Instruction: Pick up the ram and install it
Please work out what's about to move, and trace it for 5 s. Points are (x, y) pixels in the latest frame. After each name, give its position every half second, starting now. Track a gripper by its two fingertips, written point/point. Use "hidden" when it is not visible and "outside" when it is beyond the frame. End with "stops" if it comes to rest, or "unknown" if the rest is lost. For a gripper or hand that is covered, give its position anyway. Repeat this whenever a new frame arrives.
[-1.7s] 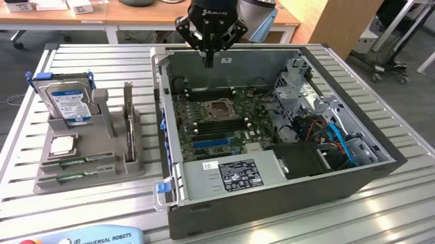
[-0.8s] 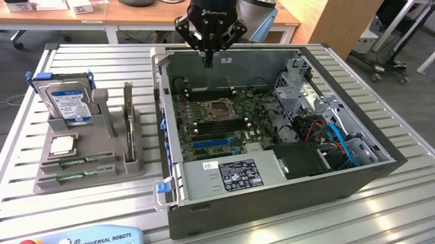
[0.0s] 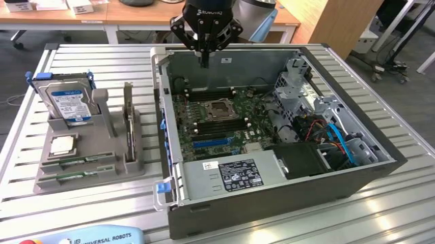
gripper: (204, 65)/(204, 65) (200, 65)/(200, 65) (196, 66)/(195, 66) (191, 66)/(191, 66) (186, 66)/(186, 66) (179, 66)/(178, 66) (170, 67)/(170, 67) (162, 67)/(162, 67) (155, 67)/(155, 67) (147, 68)/(147, 68) (139, 68)/(139, 68)

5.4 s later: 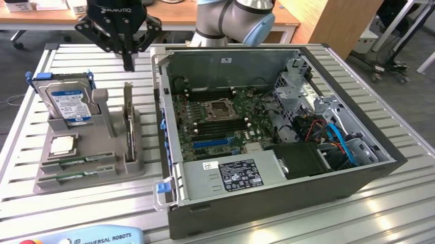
gripper: (131, 68)/(131, 68) (121, 69)/(121, 69) (114, 69)/(114, 69) (103, 69)/(103, 69) (94, 70)/(94, 70) (89, 70)/(89, 70) (84, 71)/(84, 71) (77, 73)/(76, 73) (70, 74)/(70, 74) stops

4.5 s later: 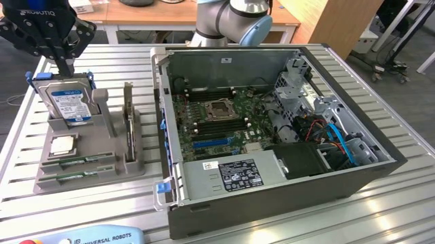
gripper: (69, 74)/(69, 74) (69, 74)/(69, 74) (69, 75)/(68, 75) (68, 78)/(68, 78) (67, 82)/(67, 82) (66, 85)/(66, 85) (65, 88)/(65, 88) stops

